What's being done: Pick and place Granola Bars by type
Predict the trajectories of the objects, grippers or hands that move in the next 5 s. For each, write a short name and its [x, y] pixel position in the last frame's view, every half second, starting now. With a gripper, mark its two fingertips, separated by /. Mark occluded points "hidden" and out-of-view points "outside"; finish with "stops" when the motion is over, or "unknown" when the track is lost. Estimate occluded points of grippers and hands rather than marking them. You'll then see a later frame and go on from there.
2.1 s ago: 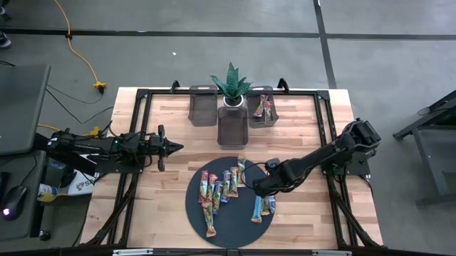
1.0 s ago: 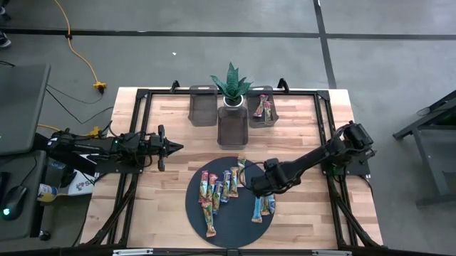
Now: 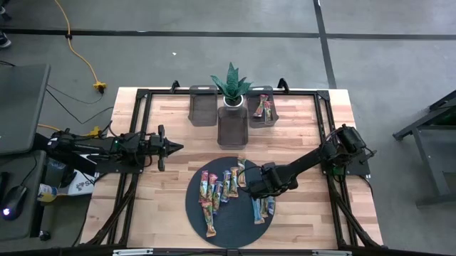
dark blue granola bar: [271, 199] [271, 199] [271, 200] [269, 194] [264, 176] [246, 147] [236, 127] [230, 125] [232, 127] [241, 129] [241, 129]
right gripper: [268, 191]/[272, 191] [268, 191]/[272, 191] [268, 192]/[272, 191] [266, 187]/[271, 186] [261, 171]/[265, 170] [245, 141]/[249, 141] [234, 120]/[238, 120] [228, 117]/[233, 117] [230, 120]/[234, 120] [237, 123]/[242, 122] [237, 123]/[242, 122]

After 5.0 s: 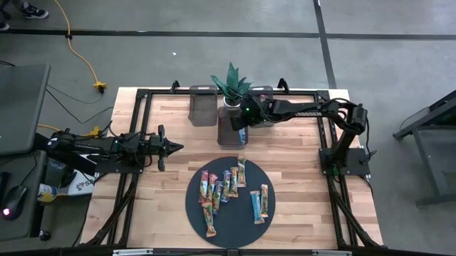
right gripper: [237, 123]/[242, 122] [236, 124]/[242, 123] [233, 125]/[244, 122] [234, 125]/[245, 122] [238, 133]/[249, 129] [242, 153]/[252, 149] [246, 167]/[256, 163] [252, 171]/[262, 169] [260, 185]/[271, 182] [256, 192]/[267, 190] [257, 194]/[268, 192]

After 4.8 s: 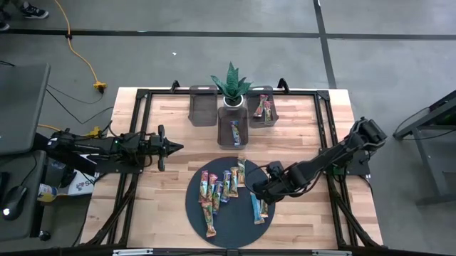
brown granola bar: [264, 201] [264, 201] [264, 201] [264, 201] [264, 201] [264, 201] [259, 195] [253, 189] [232, 163] [212, 137] [191, 111]
right gripper: [256, 193]/[267, 191] [257, 195]/[268, 194] [258, 197]/[269, 195] [259, 197]/[267, 196] [261, 197]/[266, 196] [261, 197]/[266, 196] [257, 193]/[261, 192] [251, 187]/[255, 186] [230, 160]/[234, 160] [209, 133]/[212, 133] [188, 105]/[191, 106]

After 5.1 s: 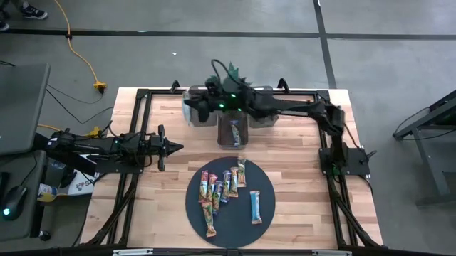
brown granola bar: [187, 108] [191, 104] [197, 103] [200, 102] hidden hidden hidden [203, 113] stops
right gripper: [184, 102]/[187, 102] [189, 99]/[193, 99] [195, 99]/[199, 99] [197, 100]/[201, 100] [197, 101]/[201, 100] [198, 105]/[201, 102] [199, 110]/[203, 104] [201, 116]/[204, 106] [213, 132]/[217, 122] [226, 148]/[230, 138] [235, 165]/[240, 155]

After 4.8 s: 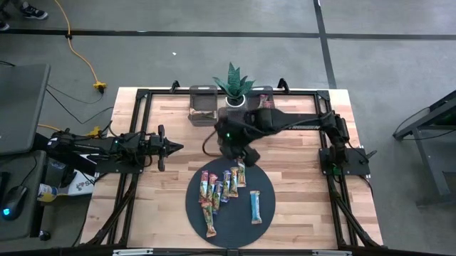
light blue granola bar: [255, 208] [255, 208] [255, 208] [255, 208] [255, 208] [255, 208] [254, 208] [253, 208] [251, 210] [243, 212] [236, 214]
right gripper: [233, 157]/[238, 147] [238, 177]/[243, 167] [242, 198]/[247, 187] [243, 203]/[249, 192] [244, 208]/[251, 197] [245, 213]/[252, 201] [249, 213]/[255, 202] [249, 211]/[255, 203] [248, 210]/[252, 204] [241, 212]/[244, 208] [233, 214]/[236, 212]

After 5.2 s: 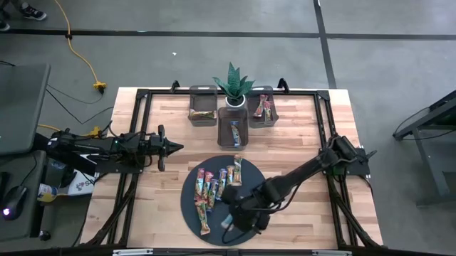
light blue granola bar: [233, 215] [194, 210] [176, 153] [178, 95] [171, 79] [186, 90] [197, 97] hidden hidden hidden hidden
right gripper: [230, 215]/[233, 213] [196, 209]/[196, 206] [177, 157]/[177, 149] [175, 101]/[177, 95] [170, 87]/[173, 83] [185, 94]/[189, 91] [196, 100]/[199, 97] [199, 103]/[201, 98] [199, 105]/[202, 99] stops

